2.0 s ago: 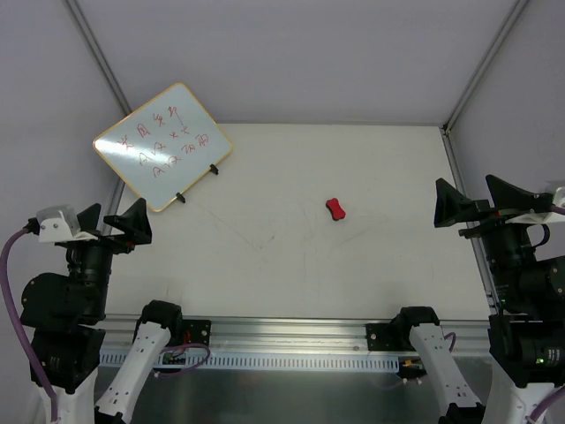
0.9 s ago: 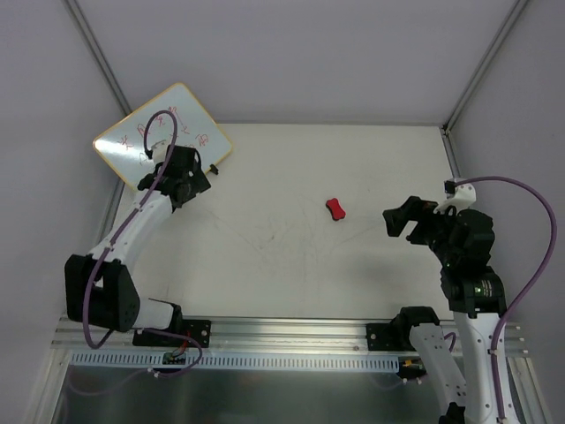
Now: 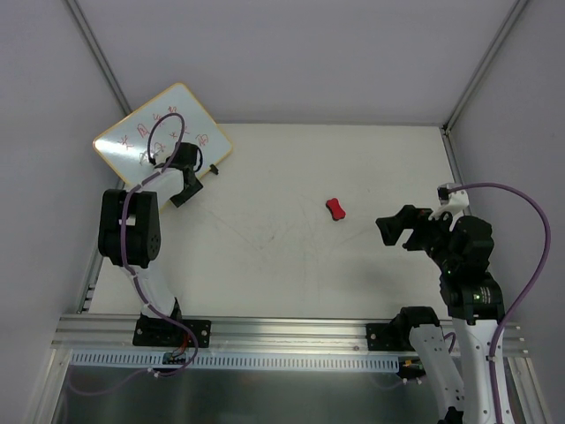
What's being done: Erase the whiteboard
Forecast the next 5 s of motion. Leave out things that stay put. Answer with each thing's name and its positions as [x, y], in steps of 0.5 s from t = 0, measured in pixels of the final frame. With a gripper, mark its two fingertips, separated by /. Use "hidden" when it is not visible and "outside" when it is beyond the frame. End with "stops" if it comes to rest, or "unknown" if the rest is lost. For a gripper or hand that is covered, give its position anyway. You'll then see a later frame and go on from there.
yellow-framed whiteboard: [163, 147] [163, 147] [165, 148] [184, 149] stops
black and silver easel stand: [185, 169] [185, 169] [188, 169] [206, 170] stops
robot's left gripper: [180, 201]/[191, 193] [181, 198]/[184, 196] [189, 200]/[191, 198] [205, 204]/[210, 200] [197, 190]/[220, 174] [132, 171]/[153, 156] [132, 173]/[147, 162] [137, 175]/[147, 167] [143, 168]/[149, 163] [148, 163]/[149, 162] [150, 158]/[150, 158]
robot's right gripper: [379, 219]/[408, 219] [379, 220]/[408, 220] [379, 221]/[408, 220] [378, 223]/[408, 222] [378, 223]/[408, 222] [366, 233]/[392, 224] [357, 235]/[379, 223] [354, 238]/[374, 224] [351, 238]/[371, 225] [350, 238]/[368, 225] [349, 239]/[366, 226]

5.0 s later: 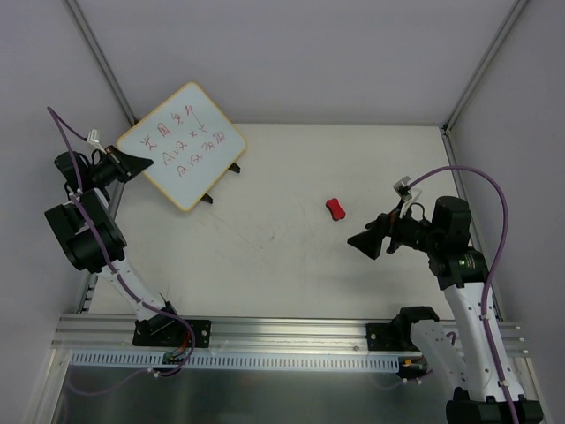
yellow-framed whiteboard: [183, 146] [179, 123] [213, 143] [234, 172] [245, 201] [248, 206] [251, 209] [260, 215] [264, 216] stops
red eraser: [335, 209] [335, 209] [335, 209] [335, 209] [336, 209] [337, 208] [318, 191] [279, 193] [258, 185] [231, 196] [274, 180]
robot's left gripper: [150, 158]/[150, 158] [144, 139]/[144, 139] [191, 156]/[192, 155] [208, 189]/[208, 189] [212, 208]/[212, 207] [214, 213]/[215, 213] [216, 215]/[216, 215] [223, 219]/[224, 219] [228, 220]/[228, 219] stops
robot's right gripper: [349, 239]/[366, 226] [349, 239]/[367, 225] [338, 214]/[363, 206] [329, 202]/[351, 198] [330, 209]/[347, 206] [333, 208]/[342, 206] [319, 189]/[320, 189] [279, 190]/[280, 190] [259, 184]/[260, 184] [224, 199]/[225, 198] [275, 179]/[277, 178]

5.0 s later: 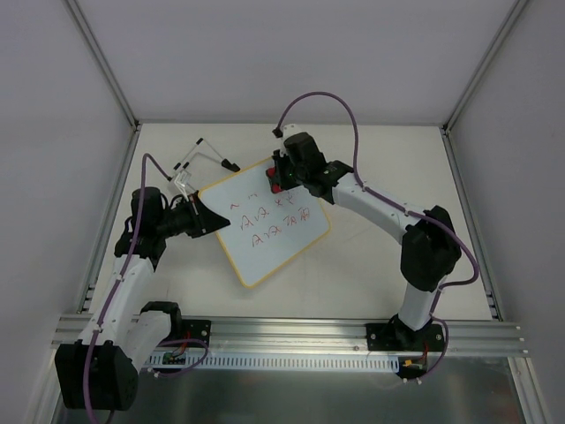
red eraser: [275, 180] [261, 187] [230, 204] [243, 198] [269, 185] [280, 176] [292, 173] [267, 172] [294, 188] [259, 200] [283, 200]
robot's right gripper: [276, 179]/[277, 178] [270, 184]/[271, 183] [223, 208]/[224, 208] [256, 195]/[257, 194] [270, 183]/[271, 183] [282, 174]/[283, 174] [292, 172]/[293, 172] [268, 171]/[269, 171] [295, 188]/[297, 188] [259, 199]/[260, 198] [283, 199]/[284, 199]

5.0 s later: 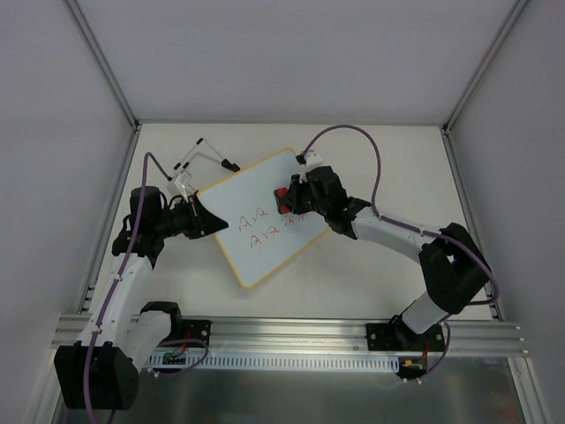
yellow-framed whiteboard: [263, 218] [260, 210] [256, 207] [254, 205] [254, 201] [254, 199] [252, 197] stops
red eraser: [282, 201] [288, 187] [275, 176] [264, 193] [238, 216] [248, 215] [254, 211] [246, 222] [255, 230] [242, 224] [256, 212]
robot's right gripper: [283, 199]/[284, 199] [288, 187]/[289, 187] [276, 175]/[277, 174] [268, 189]/[269, 189] [230, 222]/[231, 221] [258, 210]/[259, 210] [259, 208]/[260, 208] [239, 215]/[240, 214] [268, 235]/[270, 235] [239, 220]/[240, 220] [263, 209]/[264, 209]

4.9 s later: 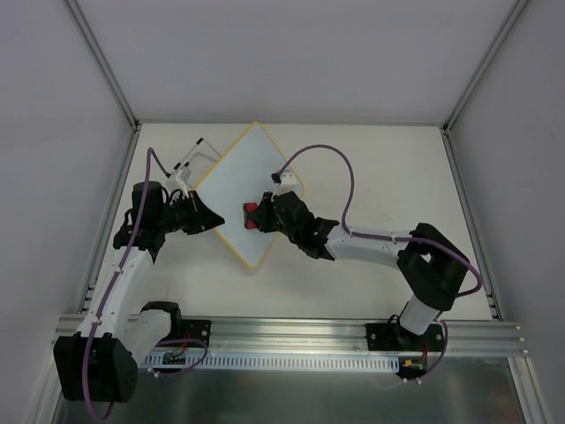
yellow-framed whiteboard: [251, 194] [249, 195] [245, 194] [251, 198] [252, 200] [260, 212] [261, 216] stops
red eraser: [251, 216] [277, 200] [248, 201] [269, 193] [285, 193] [266, 176] [291, 197] [300, 209] [282, 189] [304, 202] [314, 210]
robot's left gripper: [224, 220]/[225, 219] [224, 220]/[225, 220] [222, 219]/[223, 219] [224, 222]/[225, 222] [225, 224]/[226, 224] [229, 231]/[229, 231] [229, 236]/[229, 235] stops
robot's right gripper: [252, 214]/[253, 214] [277, 198]/[278, 198] [248, 201]/[249, 201] [269, 191]/[270, 191] [288, 192]/[289, 192] [264, 172]/[265, 172] [290, 194]/[292, 194] [306, 213]/[307, 213] [278, 182]/[280, 182] [308, 202]/[309, 202] [316, 208]/[317, 208]

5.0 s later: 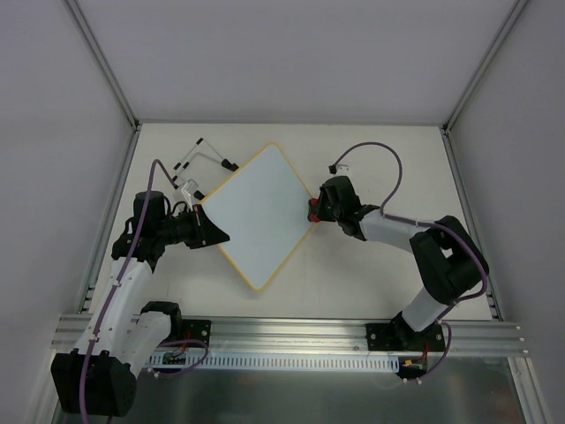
yellow-framed whiteboard: [262, 216] [262, 216] [262, 215] [257, 205] [251, 189] [246, 165] [215, 138] [200, 131] [192, 131] [191, 135] [191, 137]
red eraser: [314, 210] [347, 217] [359, 221] stops
robot's left gripper: [228, 235]/[229, 235] [228, 235]/[228, 235] [227, 235]/[228, 235] [223, 222]/[224, 222] [219, 194]/[220, 194] [216, 170]/[216, 170] [186, 138]/[186, 138] [168, 126]/[169, 126] [163, 129]/[163, 128] [159, 129]/[159, 128] [159, 136]/[160, 136]
robot's right gripper: [316, 208]/[317, 208] [356, 211]/[357, 211] [353, 219]/[371, 226] [354, 205]/[383, 213] [355, 213]/[384, 218] [355, 217]/[384, 221] [354, 219]/[383, 222] [355, 222]/[384, 224] stops

